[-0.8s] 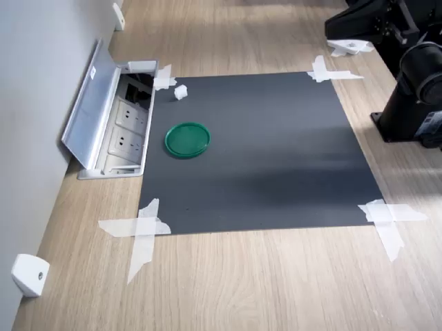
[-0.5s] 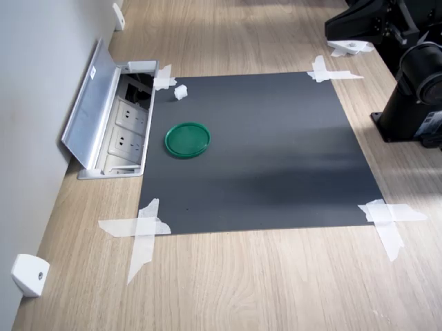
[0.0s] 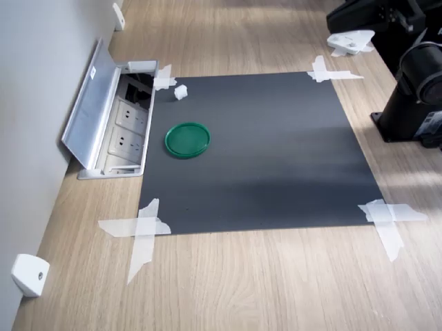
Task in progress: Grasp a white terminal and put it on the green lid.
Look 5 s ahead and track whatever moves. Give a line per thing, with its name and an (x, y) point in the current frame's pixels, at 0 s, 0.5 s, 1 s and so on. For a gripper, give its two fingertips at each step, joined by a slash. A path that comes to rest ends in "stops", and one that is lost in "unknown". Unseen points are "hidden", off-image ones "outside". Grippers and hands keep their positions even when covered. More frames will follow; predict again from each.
white terminal: (181, 92) (181, 92) (181, 92) (181, 92) (181, 92) (181, 92) (181, 92) (181, 92) (180, 92) (169, 61) (182, 91)
black robot gripper: (327, 22)/(329, 26) outside outside outside outside (170, 46)/(188, 61) (175, 74)/(193, 88) (174, 86)/(190, 99) (177, 92)/(185, 99) (168, 62)/(174, 67) (180, 90)/(186, 96)

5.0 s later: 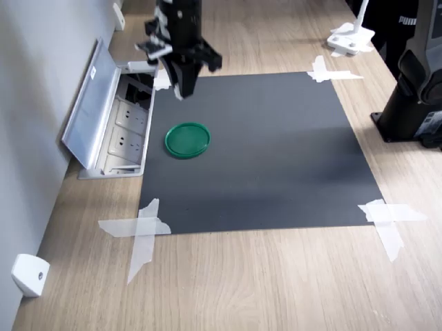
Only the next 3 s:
white terminal: (182, 91) (186, 115) (189, 129) stops
black robot gripper: (180, 90)/(186, 96) (183, 114)/(189, 119) (182, 127)/(193, 136) (175, 78)/(190, 89) (173, 23)/(182, 31) outside (334, 21)/(336, 26)

